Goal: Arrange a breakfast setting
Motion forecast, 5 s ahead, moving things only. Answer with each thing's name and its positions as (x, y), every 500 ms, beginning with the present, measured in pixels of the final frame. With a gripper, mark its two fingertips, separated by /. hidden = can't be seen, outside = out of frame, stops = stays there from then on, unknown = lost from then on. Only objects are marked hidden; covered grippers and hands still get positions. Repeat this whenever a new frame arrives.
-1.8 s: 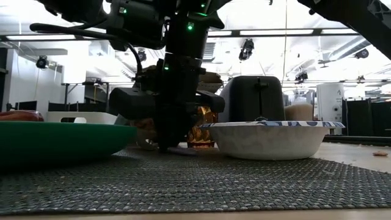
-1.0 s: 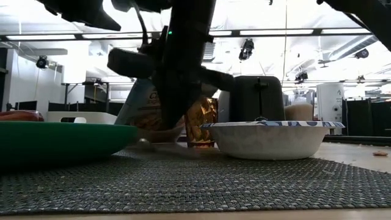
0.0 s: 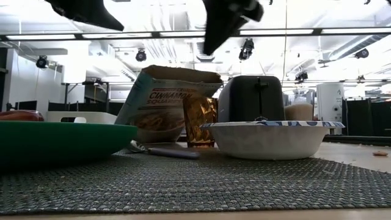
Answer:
white paper bowl with blue rim: (269, 139) (269, 139) (269, 139) (269, 139) (269, 139) (267, 140) (265, 140) (265, 140) (265, 140) (261, 140) (258, 139)
gray woven placemat: (192, 181) (192, 181) (192, 181) (192, 181) (192, 181) (190, 182) (189, 183) (189, 183) (189, 183) (186, 181) (185, 178)
robot's left gripper: (113, 27)/(122, 28) (115, 21)/(111, 6) (163, 12)/outside (177, 91)/(171, 95) (171, 126)/(164, 133) (175, 143)/(167, 149) (173, 146)/(168, 150) (174, 142)/(174, 143) (167, 144)/(161, 147) (168, 148)/(162, 152) (168, 147)/(168, 147)
robot's right gripper: (204, 45)/(204, 45) (235, 22)/(235, 22) outside (266, 1)/(266, 1) stops

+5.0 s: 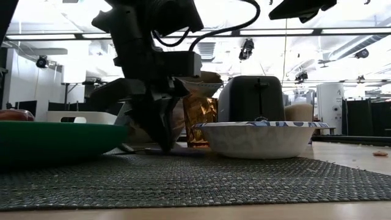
purple-handled spoon: (158, 150) (146, 153) (135, 155) (129, 155) (124, 155) stops
light blue cinnamon cereal box: (166, 105) (166, 105) (166, 105) (164, 107) (162, 109) (160, 110) stops
green plate: (50, 144) (50, 144) (49, 144) (48, 144) (47, 144) (45, 144) (43, 144) (41, 144) stops
gray woven placemat: (185, 178) (186, 180) (188, 181) (187, 183) (187, 184) (186, 185) (184, 186) (183, 186) stops
robot's left gripper: (168, 147)/(168, 147) (166, 140)/(166, 140) (168, 157)/(168, 157) (148, 126)/(148, 126) (139, 114)/(139, 114) (125, 141)/(125, 141) (138, 130)/(138, 130) (120, 145)/(120, 145) (142, 138)/(142, 138) (117, 137)/(116, 137) (120, 138)/(110, 138)

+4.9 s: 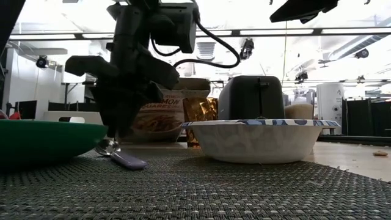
purple-handled spoon: (121, 156) (131, 154) (140, 151) (160, 154) (170, 156) (171, 156) (172, 156) stops
light blue cinnamon cereal box: (158, 110) (160, 110) (162, 111) (165, 110) stops
robot's left gripper: (122, 136)/(114, 136) (116, 142)/(107, 142) (117, 143)/(117, 143) (152, 128)/(152, 128) (160, 115)/(160, 115) (131, 135)/(131, 135) (156, 137)/(156, 137) (158, 118)/(158, 118) (149, 37)/(149, 37) (122, 23)/(122, 23) (104, 29)/(104, 29)
robot's right gripper: (267, 7)/(267, 7) (268, 7)/(267, 7) (267, 7)/(267, 7) (267, 7)/(267, 7) (268, 7)/(267, 7) (267, 7)/(267, 7) (267, 7)/(267, 7) (268, 12)/(268, 12) (275, 1)/(275, 1) (270, 9)/(270, 9) (279, 19)/(278, 19)

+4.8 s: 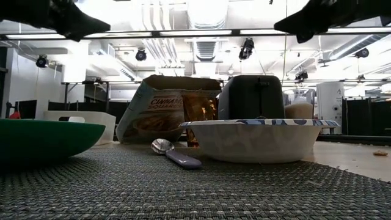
light blue cinnamon cereal box: (166, 110) (166, 110) (166, 110) (166, 110) (166, 110) (167, 107) (162, 97) (151, 92) (144, 91) stops
robot's left gripper: (110, 28)/(110, 28) (97, 34)/(97, 34) (97, 34)/(97, 34) (131, 64)/(131, 64) (135, 85)/(136, 94) (145, 94)/(148, 100) (148, 61)/(148, 61) (134, 73)/(134, 73) (128, 72)/(135, 71) (117, 77)/(130, 76) (102, 66)/(109, 66)
robot's right gripper: (272, 16)/(272, 16) (290, 19)/(290, 19) (293, 15)/(293, 15) (278, 19)/(278, 19) (278, 26)/(278, 26) (279, 27)/(279, 27) (279, 27)/(279, 27) (279, 28)/(279, 28) (279, 28)/(279, 28) (279, 29)/(279, 29) (284, 22)/(284, 22)

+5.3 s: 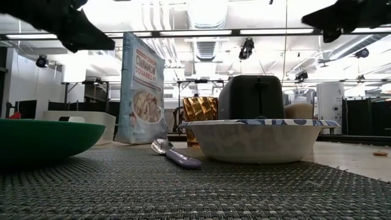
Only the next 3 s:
robot's left gripper: (114, 49)/(114, 45) (103, 48)/(103, 48) (100, 60)/(100, 60) (101, 64)/(101, 64) stops
robot's right gripper: (298, 17)/(297, 17) (310, 34)/(310, 34) (311, 30)/(311, 30) (300, 53)/(300, 53) stops

